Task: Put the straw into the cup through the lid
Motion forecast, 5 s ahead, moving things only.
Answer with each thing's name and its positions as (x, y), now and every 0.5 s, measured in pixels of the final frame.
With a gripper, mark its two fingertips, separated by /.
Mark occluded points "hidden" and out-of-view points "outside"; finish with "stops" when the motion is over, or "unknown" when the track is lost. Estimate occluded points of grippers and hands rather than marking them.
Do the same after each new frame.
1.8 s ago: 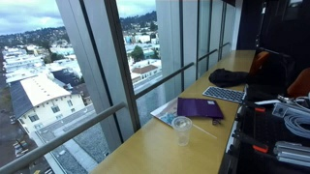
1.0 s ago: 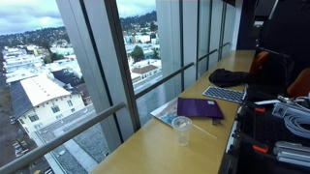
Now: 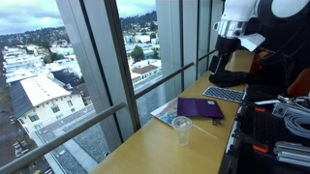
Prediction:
gripper: (220, 72)/(212, 79) (212, 84)/(204, 91) (209, 98)/(202, 107) (204, 108)/(196, 118) (203, 108)/(196, 118) (206, 116)/(200, 125) (206, 119)/(200, 129) (203, 124)/(198, 134) (200, 127)/(197, 134) (199, 131)/(199, 132) (199, 135)/(199, 135)

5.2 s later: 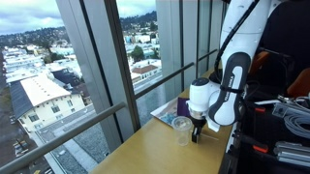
clear plastic straw: (202, 135) (205, 132) (206, 122) (195, 107) (193, 103) (205, 106) (210, 104) (205, 98) (199, 98) (194, 103) (190, 108)
gripper: (198, 137)/(198, 137) (200, 133)/(200, 133) (204, 124)/(204, 124) (195, 106)/(195, 106) (190, 106)/(190, 106) (206, 116)/(206, 116) (211, 109)/(211, 109) (207, 103)/(207, 103) (200, 106)/(200, 106) (195, 109)/(195, 109) (192, 115)/(192, 115)

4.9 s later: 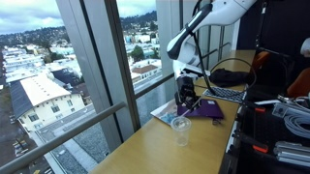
clear plastic straw: (191, 108) (189, 110) (188, 111) (187, 112) (187, 114) (186, 115) (186, 114) (186, 113) (186, 114) (185, 117) (183, 122)
gripper: (193, 114)/(193, 114) (189, 116)/(189, 116) (189, 120)/(189, 120) (187, 119)/(187, 119) (189, 123)/(189, 123) (189, 123)/(189, 123) (188, 120)/(188, 120) (188, 118)/(188, 118) (190, 116)/(190, 116) (189, 117)/(189, 117) (189, 120)/(185, 119)

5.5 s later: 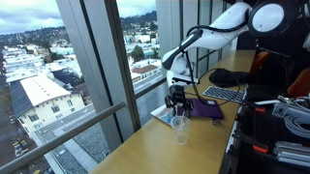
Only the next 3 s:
gripper: (189, 117)/(176, 116) (192, 109)/(175, 111) (202, 90)/(191, 97) (208, 95)/(205, 107) (211, 110)/(206, 122) (195, 93)/(189, 103) (183, 71)/(174, 79)

